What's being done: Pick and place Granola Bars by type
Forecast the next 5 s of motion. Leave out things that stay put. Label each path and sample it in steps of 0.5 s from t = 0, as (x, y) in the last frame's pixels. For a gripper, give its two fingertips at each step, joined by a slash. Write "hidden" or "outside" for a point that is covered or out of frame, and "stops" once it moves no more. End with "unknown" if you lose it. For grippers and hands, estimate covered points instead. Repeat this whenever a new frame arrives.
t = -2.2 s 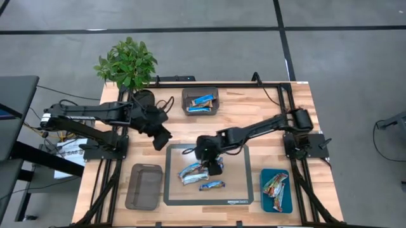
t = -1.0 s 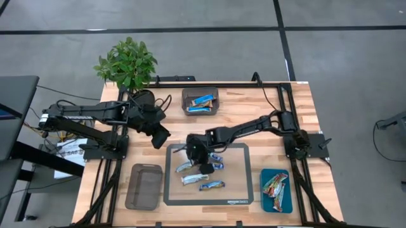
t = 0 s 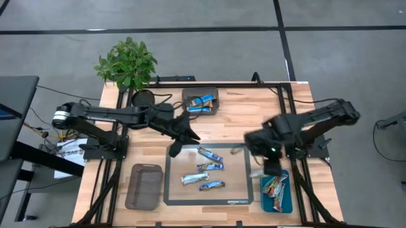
red and silver granola bar: (262, 172) (270, 176) (278, 180) stops
light blue and silver granola bar: (195, 179) (195, 179) (195, 179) (195, 179) (195, 179) (195, 179) (195, 179) (195, 179) (196, 164) (194, 121) (195, 107)
robot's left gripper: (200, 139)/(199, 143) (206, 141)/(206, 144) (203, 142)/(202, 145) (188, 158)/(188, 161) (189, 160)/(189, 166) (189, 168)/(188, 174) (195, 172)/(195, 179) (195, 174)/(196, 180) (196, 176)/(197, 177) (195, 124)/(195, 125) (192, 92)/(193, 93)
robot's right gripper: (271, 171)/(271, 170) (296, 184)/(296, 182) (278, 182)/(279, 174) (232, 152)/(235, 144) (231, 152)/(232, 145) (231, 153)/(232, 146) (233, 155)/(233, 148) (233, 156)/(233, 149) (232, 156)/(232, 149) (222, 135)/(224, 128) (224, 102)/(228, 95)

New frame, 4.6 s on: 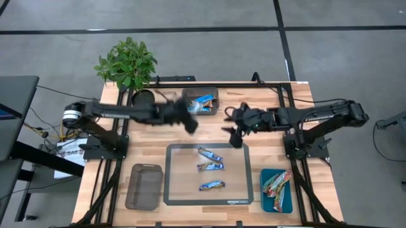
light blue and silver granola bar: (192, 110) (196, 107) (200, 103) (203, 101) stops
blue granola bar: (210, 155) (210, 155) (210, 155) (210, 155) (210, 155) (210, 155) (204, 153) (193, 149) (182, 146) (161, 163) (138, 182)
robot's left gripper: (193, 115)/(193, 116) (194, 92)/(195, 93) (195, 88)/(198, 90) (204, 101)/(206, 105) (204, 135)/(203, 139) (208, 148)/(207, 154) (207, 151)/(206, 155) (205, 151)/(205, 151) (182, 143)/(182, 143) (146, 170)/(146, 170) (135, 182)/(136, 183)
robot's right gripper: (222, 129)/(224, 122) (225, 100)/(229, 93) (226, 99)/(230, 92) (223, 107)/(226, 100) (231, 128)/(232, 121) (250, 147)/(249, 140) (252, 149)/(251, 141) (252, 148)/(250, 141) (250, 144)/(248, 137) (237, 140)/(235, 132) (234, 134)/(232, 126)

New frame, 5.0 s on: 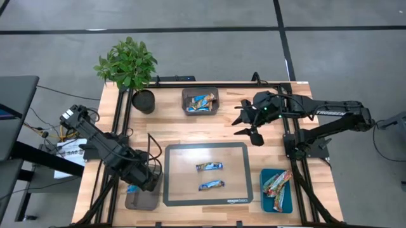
blue granola bar: (137, 184) (141, 187) (144, 191) stops
blue granola bar: (209, 167) (209, 167) (209, 167) (209, 167) (209, 167) (209, 167) (207, 166) (195, 157) (169, 159) (151, 179) (149, 181)
robot's left gripper: (135, 182)/(137, 183) (157, 168)/(162, 172) (195, 153)/(196, 157) (203, 161)/(204, 165) (206, 162)/(207, 167) (205, 164)/(206, 168) (204, 167)/(204, 167) (190, 157)/(190, 157) (152, 162)/(152, 162) (145, 182)/(145, 182) (143, 181)/(148, 184)
robot's right gripper: (234, 134)/(232, 126) (236, 135)/(234, 127) (244, 143)/(241, 136) (249, 150)/(245, 143) (249, 150)/(245, 143) (249, 149)/(244, 143) (248, 149)/(244, 142) (246, 147)/(242, 140) (238, 141)/(235, 133) stops

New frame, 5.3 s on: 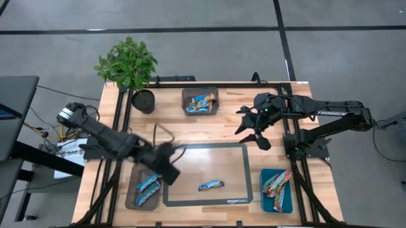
blue granola bar: (211, 185) (211, 185) (211, 185) hidden hidden hidden hidden hidden (146, 184) (146, 182) (146, 181)
robot's left gripper: (170, 170)/(174, 174) (198, 166)/(200, 170) (210, 175)/(210, 180) (210, 184)/(210, 189) (206, 183)/(207, 186) (199, 170)/(200, 171) (167, 161)/(168, 162) (143, 182)/(144, 182) (139, 182)/(145, 185) (165, 163)/(169, 169) (175, 143)/(179, 149)
robot's right gripper: (239, 142)/(235, 135) (244, 144)/(241, 137) (243, 143)/(242, 136) (243, 142)/(242, 134) (242, 141)/(241, 134) (238, 140)/(237, 133) (236, 142)/(234, 134) (236, 142)/(234, 134) (236, 141)/(234, 134) (249, 139)/(246, 132) (262, 133)/(259, 126)

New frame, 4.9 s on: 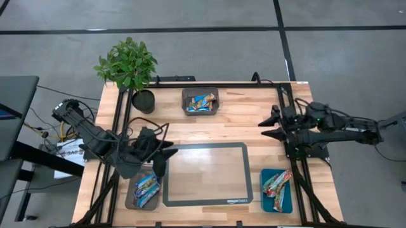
robot's left gripper: (174, 144)/(178, 150) (178, 141)/(181, 147) (180, 139)/(184, 146) (181, 140)/(184, 147) (188, 159)/(189, 165) (182, 181)/(179, 187) (158, 183)/(153, 187) (155, 179)/(149, 184) (156, 176)/(150, 182) (156, 164)/(152, 170) (159, 154)/(155, 160)
robot's right gripper: (260, 132)/(257, 125) (269, 129)/(266, 122) (260, 136)/(258, 128) (255, 133)/(254, 126) stops

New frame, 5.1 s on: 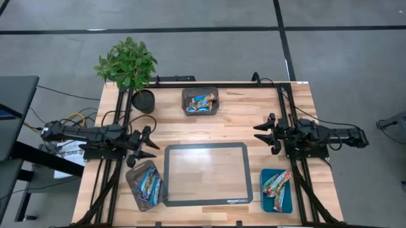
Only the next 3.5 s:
robot's left gripper: (159, 151)/(156, 158) (161, 142)/(159, 149) (162, 138)/(161, 145) (162, 137)/(161, 144) (159, 134)/(158, 141) stops

